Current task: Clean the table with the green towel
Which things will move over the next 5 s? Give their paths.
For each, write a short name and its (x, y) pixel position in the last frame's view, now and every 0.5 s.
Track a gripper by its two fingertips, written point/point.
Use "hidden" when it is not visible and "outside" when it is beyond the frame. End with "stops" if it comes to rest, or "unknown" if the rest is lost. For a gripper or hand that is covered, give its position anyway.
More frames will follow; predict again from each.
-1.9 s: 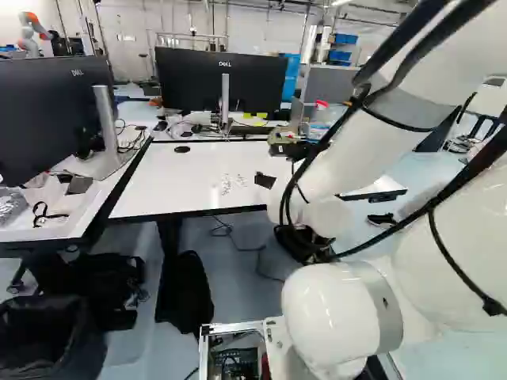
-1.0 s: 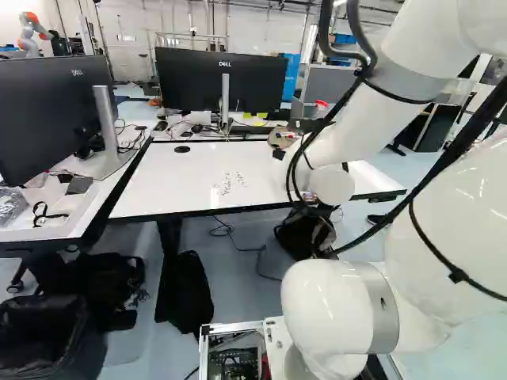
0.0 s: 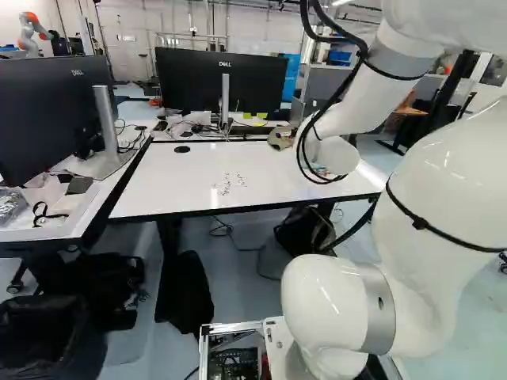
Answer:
green towel: (319, 158) (319, 158) (319, 158) (319, 158) (319, 158) (319, 158) (319, 158) (315, 158) (314, 156) (314, 153) (314, 146)
robot's right gripper: (298, 130)/(331, 134) (305, 127)/(336, 131) (310, 131)/(340, 136) (314, 139)/(343, 146) (309, 146)/(336, 153) (303, 153)/(328, 161) (303, 157)/(326, 165) (311, 161)/(315, 162) (313, 156)/(316, 157) (315, 150)/(318, 151) (315, 143)/(319, 144)

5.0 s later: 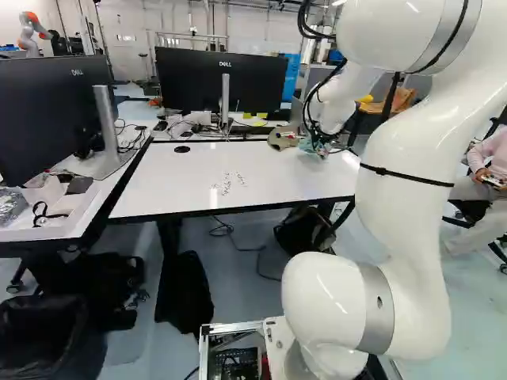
green towel: (314, 146) (307, 141) (296, 140) (286, 140) (277, 141) (267, 142) (256, 143) (245, 146) (237, 151) (236, 160) (236, 168)
robot's right gripper: (315, 143)/(319, 144) (308, 137)/(311, 138) (298, 137)/(301, 138) (288, 138)/(291, 139) (278, 138)/(281, 139) (268, 139)/(271, 140) (257, 140)/(260, 141) (246, 142)/(249, 142) (239, 148)/(243, 148) (239, 156)/(243, 156) (238, 164)/(242, 164)

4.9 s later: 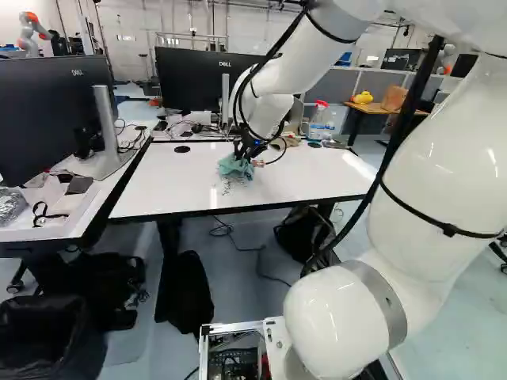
green towel: (236, 167) (235, 173) (234, 177) (234, 178) (235, 177) (238, 172) (237, 167) (229, 166) (217, 167) (210, 169) (210, 174)
robot's right gripper: (238, 162)/(242, 163) (237, 170)/(241, 171) (236, 175)/(240, 176) (236, 183)/(240, 183) (237, 181)/(241, 182) (242, 174)/(245, 175) (240, 168)/(243, 169) (229, 168)/(233, 169) (217, 169)/(221, 170) (208, 172)/(211, 173) (210, 179)/(214, 179)

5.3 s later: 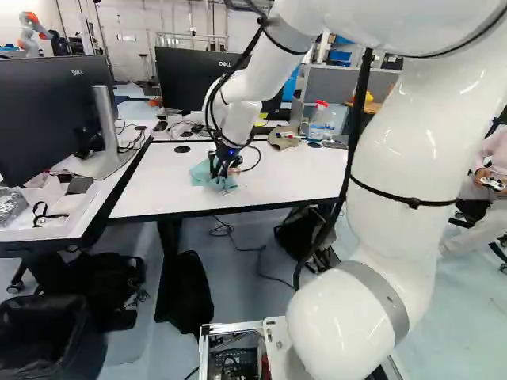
green towel: (212, 177) (220, 179) (231, 177) (237, 174) (241, 169) (234, 167) (225, 170) (218, 175) (211, 181) (211, 185) (218, 187)
robot's right gripper: (215, 182)/(219, 183) (225, 187)/(229, 188) (238, 186)/(242, 187) (243, 179)/(247, 180) (245, 173)/(248, 174) (236, 170)/(240, 171) (226, 173)/(230, 174) (218, 179)/(222, 179) (210, 186)/(214, 186) (212, 194)/(217, 194) (225, 196)/(230, 196)

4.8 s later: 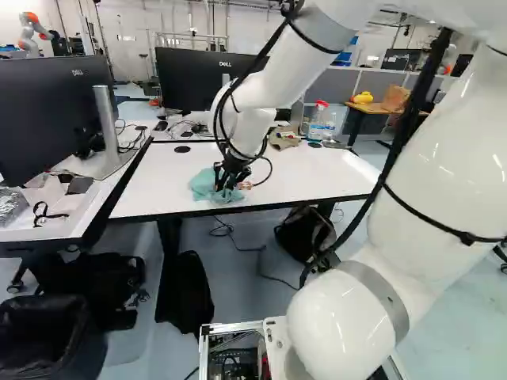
green towel: (215, 187) (223, 188) (233, 185) (244, 183) (255, 182) (254, 178) (247, 173) (235, 171) (227, 173) (218, 175) (216, 181)
robot's right gripper: (220, 195)/(224, 196) (229, 196)/(233, 196) (241, 186)/(245, 187) (254, 182)/(258, 183) (265, 181)/(269, 182) (263, 177)/(267, 178) (251, 166)/(255, 167) (238, 165)/(242, 166) (224, 165)/(228, 166) (221, 167)/(225, 168) (221, 176)/(225, 177)

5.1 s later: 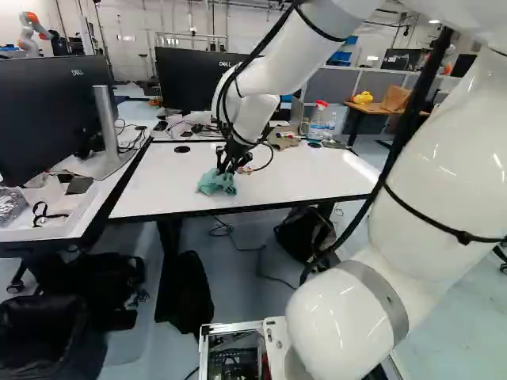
green towel: (216, 183) (216, 184) (217, 184) (222, 181) (232, 176) (237, 170) (236, 167) (231, 168) (227, 173) (224, 179) (228, 181)
robot's right gripper: (221, 178)/(225, 178) (221, 185)/(225, 186) (221, 188)/(225, 188) (230, 184)/(234, 185) (238, 178)/(242, 179) (245, 172)/(248, 173) (239, 167)/(243, 168) (231, 171)/(234, 171) (227, 177)/(230, 178) (225, 185)/(229, 185) (230, 190)/(234, 191)

